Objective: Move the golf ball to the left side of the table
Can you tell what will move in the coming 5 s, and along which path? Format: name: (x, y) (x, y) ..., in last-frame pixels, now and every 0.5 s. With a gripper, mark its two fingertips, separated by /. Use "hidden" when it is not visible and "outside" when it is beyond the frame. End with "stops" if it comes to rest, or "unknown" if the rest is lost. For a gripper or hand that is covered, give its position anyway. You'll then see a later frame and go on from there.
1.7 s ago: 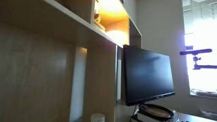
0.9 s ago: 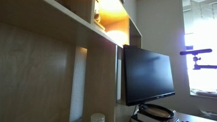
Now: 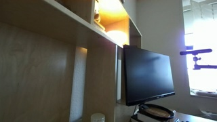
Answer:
gripper: outside outside outside outside (215, 59)/outside (216, 63)/outside (216, 63)/outside outside outside (211, 100)/outside (199, 102)/(206, 112)

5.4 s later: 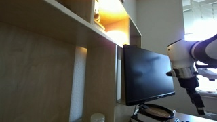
gripper: (194, 104)/(201, 114) (195, 104)/(202, 115) (196, 107)/(203, 117) (201, 119)/outside outside outside outside outside stops

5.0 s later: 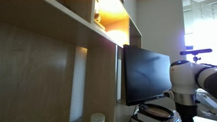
gripper: outside outside outside (185, 121)/outside outside outside outside outside outside outside outside

